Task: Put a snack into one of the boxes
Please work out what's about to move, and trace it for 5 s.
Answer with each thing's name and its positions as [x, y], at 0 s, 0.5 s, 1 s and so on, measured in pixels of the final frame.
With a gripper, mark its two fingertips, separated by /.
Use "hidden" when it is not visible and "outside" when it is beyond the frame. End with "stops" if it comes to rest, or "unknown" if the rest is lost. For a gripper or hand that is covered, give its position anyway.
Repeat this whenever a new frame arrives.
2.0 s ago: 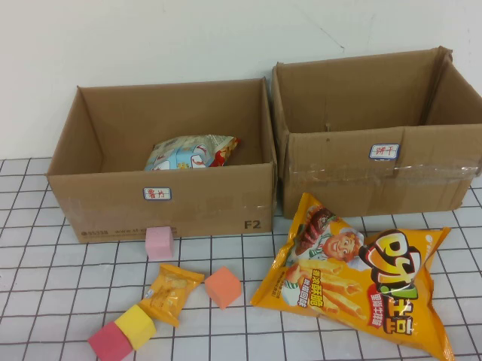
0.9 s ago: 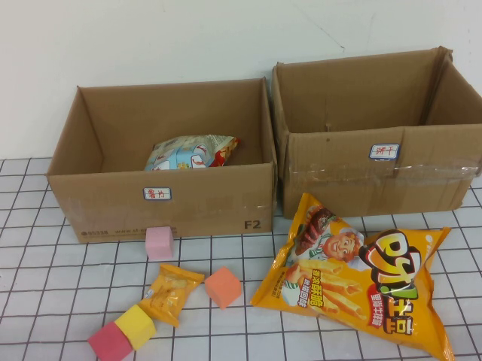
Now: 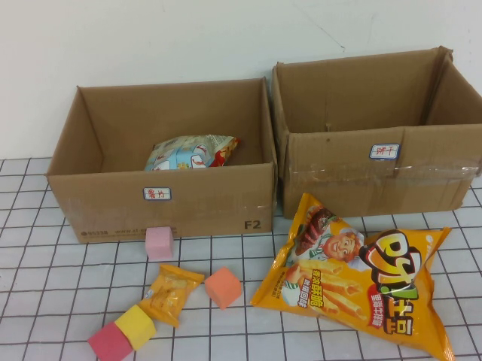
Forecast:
large orange chip bag: [356, 275] [356, 275] [356, 275] [356, 275] [353, 275] [322, 280] [315, 282] [316, 282] [315, 282] [310, 281] [315, 264]
robot's left gripper: outside outside [13, 304]/[13, 304] [13, 302]/[13, 302] [13, 303]/[13, 303] [15, 302]/[15, 302] [17, 305]/[17, 305] stops
robot's right gripper: outside outside outside [417, 215]/[456, 215] [393, 223]/[427, 230] [372, 248]/[388, 255] [374, 244]/[377, 245] [400, 227]/[417, 235] [378, 241]/[387, 253] [354, 257]/[356, 259] [360, 240]/[360, 240]

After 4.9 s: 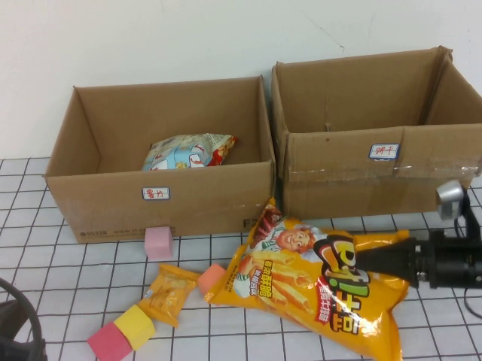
large orange chip bag: [312, 279] [328, 204] [252, 84] [216, 82] [212, 96] stops
small orange snack packet: [171, 293] [171, 293] [171, 293] [171, 293] [171, 293] [171, 293] [171, 293] [170, 292] [191, 265] [289, 124] [322, 58]
robot's left gripper: [17, 309]/[17, 309] [18, 312]/[18, 312] [22, 311]/[22, 311] [23, 311]/[23, 311] [43, 322]/[43, 322] [93, 307]/[127, 316] [154, 283]/[184, 299] [146, 290]/[176, 305] [159, 302]/[183, 312] [265, 150]/[290, 162] [303, 58]/[331, 66]
robot's right gripper: [357, 251]/[357, 252] [383, 170]/[383, 170] [315, 28]/[316, 28] [228, 32]/[241, 24] [256, 3]/outside [431, 10]/[431, 10] outside [469, 105]/[469, 105] [469, 103]/[469, 103] outside outside

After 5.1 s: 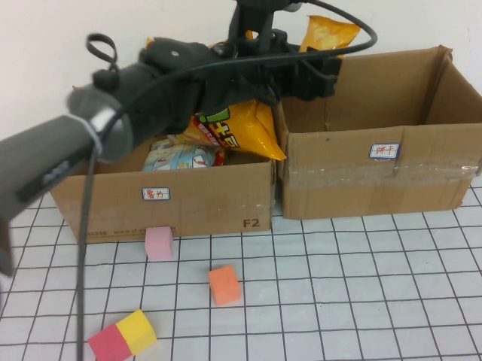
large orange chip bag: [212, 99] [209, 97] [204, 96] [177, 104] [150, 116] stops
robot's left gripper: [309, 58]/[336, 65] [305, 60]/[346, 77] [276, 41]/[299, 49] [205, 28]/[210, 30] [130, 22]/[130, 22] outside outside outside outside outside outside

